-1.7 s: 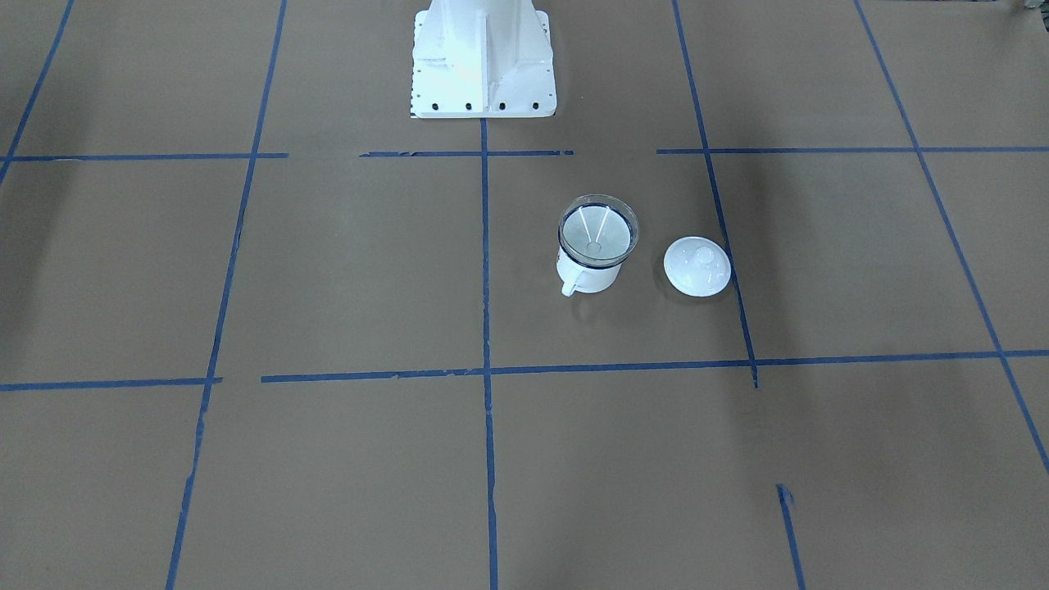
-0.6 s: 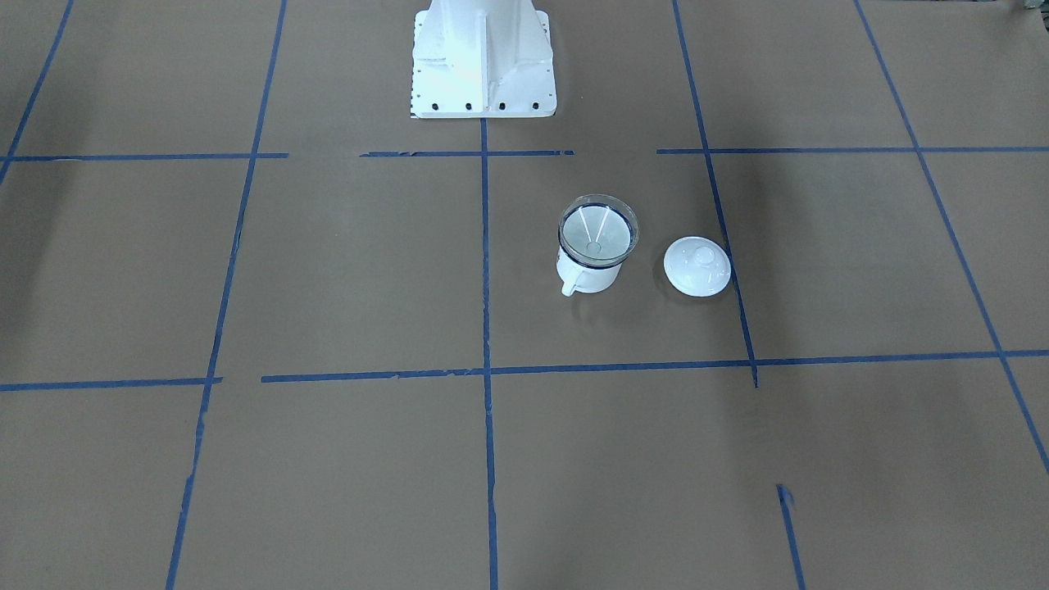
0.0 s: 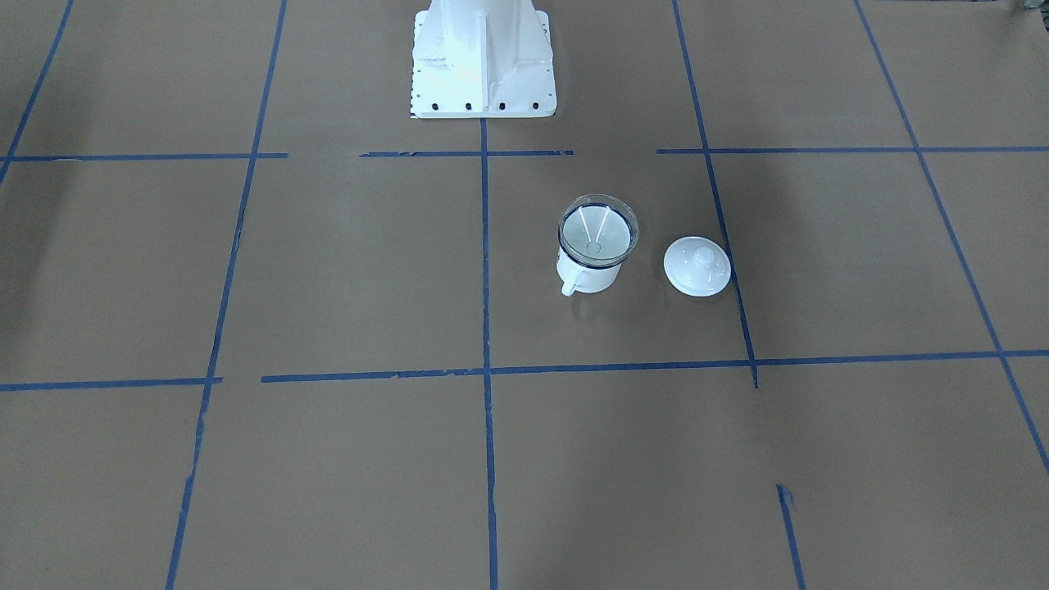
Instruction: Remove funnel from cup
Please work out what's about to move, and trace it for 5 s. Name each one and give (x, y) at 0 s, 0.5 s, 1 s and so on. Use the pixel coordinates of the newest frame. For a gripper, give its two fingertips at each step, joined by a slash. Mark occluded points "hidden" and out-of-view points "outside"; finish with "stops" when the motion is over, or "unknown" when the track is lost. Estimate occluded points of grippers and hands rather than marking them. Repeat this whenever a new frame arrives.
robot's left gripper: outside outside/(995, 204) (893, 224)/(818, 223) (816, 233)/(744, 230) (740, 229)/(675, 225) (686, 228)/(626, 227) (662, 238)/(619, 238) (643, 239)/(632, 240) (636, 236)/(629, 236) (631, 232)/(629, 232) (629, 227)/(627, 227)

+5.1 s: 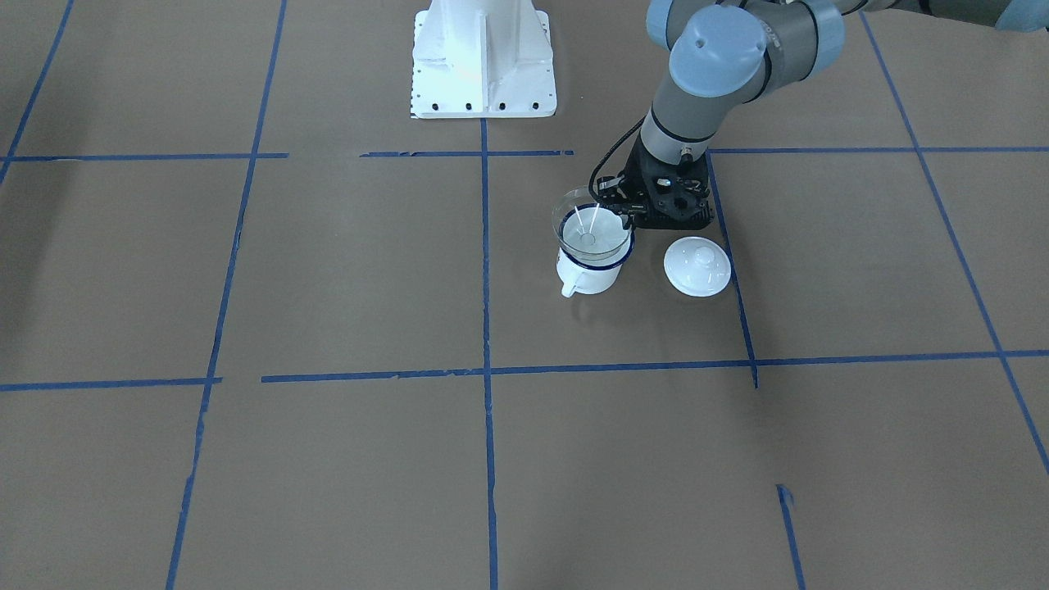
clear plastic funnel: (592, 228) (608, 219) (626, 217) (654, 249) (683, 283) (717, 381) (722, 423) (716, 438) (709, 454) (704, 457) (700, 433)
robot's left gripper: (629, 227)/(627, 227) (647, 222)/(644, 222) (684, 198)/(681, 198) (711, 203)/(708, 203) (736, 289)/(732, 288) (772, 385)/(769, 384) (779, 424)/(775, 424) (763, 436)/(759, 436) (755, 459)/(751, 459) (760, 458)/(756, 458) (753, 427)/(750, 427)

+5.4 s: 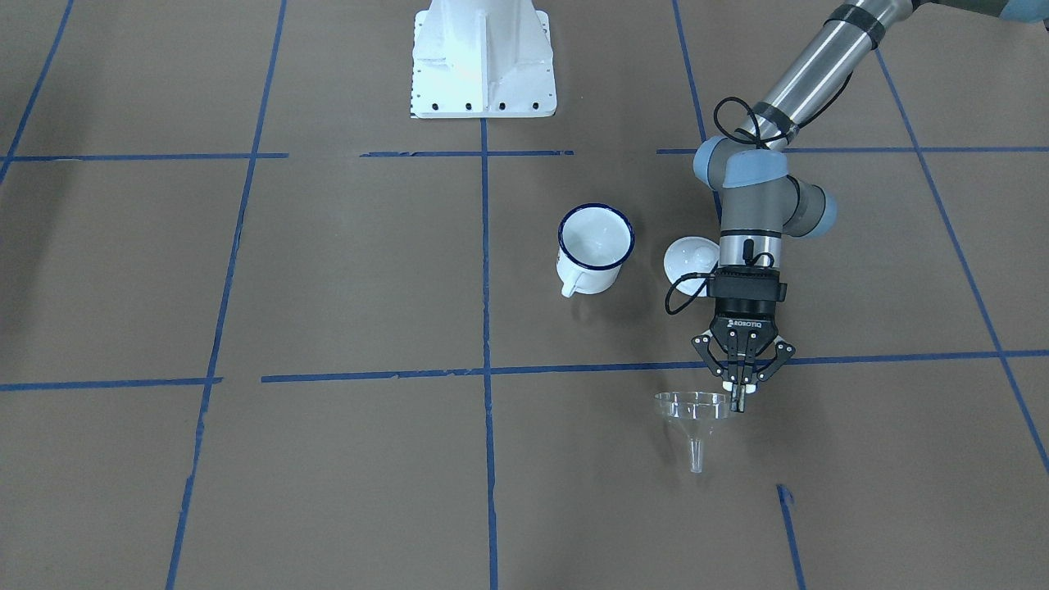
robot's left gripper: (739, 413)/(736, 413) (737, 410)/(725, 409) (762, 406)/(700, 397) (749, 391)/(681, 376) (783, 345)/(717, 320) (789, 307)/(731, 281) (765, 286)/(705, 279) (759, 291)/(698, 291) (751, 285)/(694, 287) (734, 266)/(681, 267) (722, 260)/(676, 262)

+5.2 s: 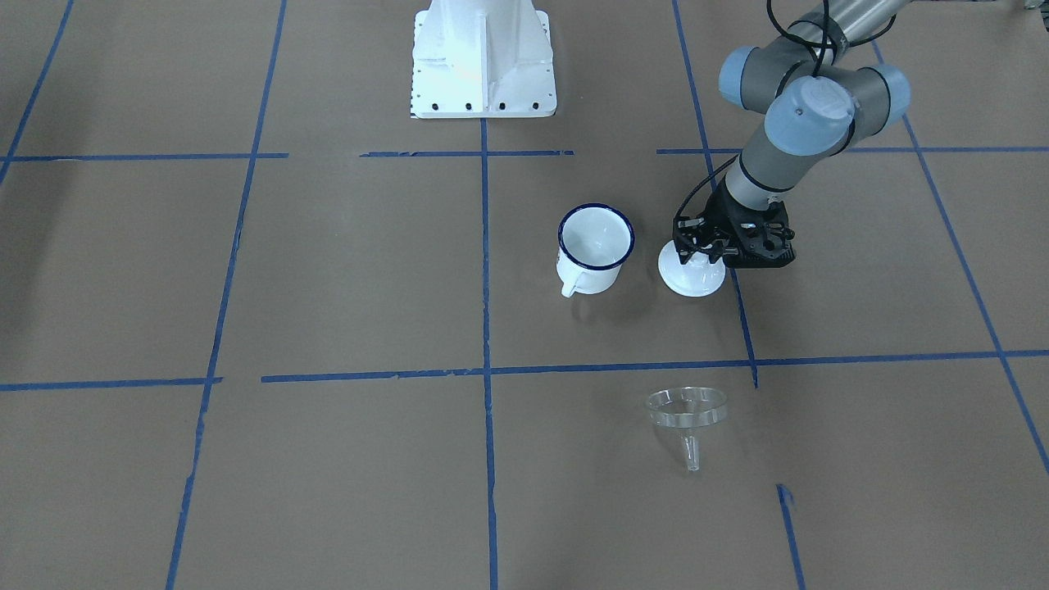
white round lid: (692, 267) (692, 267) (692, 267) (700, 258) (710, 247) (719, 237) (676, 217) (620, 196) (600, 218) (595, 228) (595, 234)
robot's left gripper: (709, 260)/(682, 261) (709, 260)/(682, 260) (710, 261)/(683, 262) (707, 261)/(684, 261) (707, 252)/(687, 253) (736, 225)/(713, 225) (707, 193)/(682, 194) (640, 185)/(616, 187) (615, 210)/(593, 211) (611, 222)/(588, 224) (612, 228)/(590, 229)

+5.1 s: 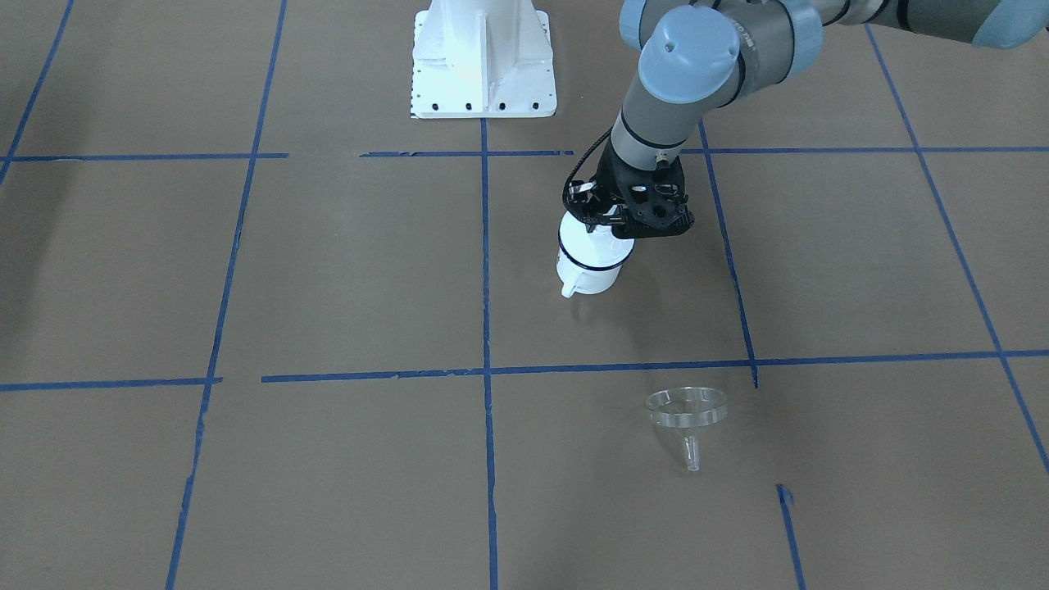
robot's left gripper: (612, 228)/(590, 230) (611, 228)/(589, 230) (613, 229)/(590, 231) (614, 229)/(589, 231) (632, 222)/(573, 226) (653, 217)/(591, 216) (794, 246)/(720, 239) (965, 297)/(882, 278) outside outside outside

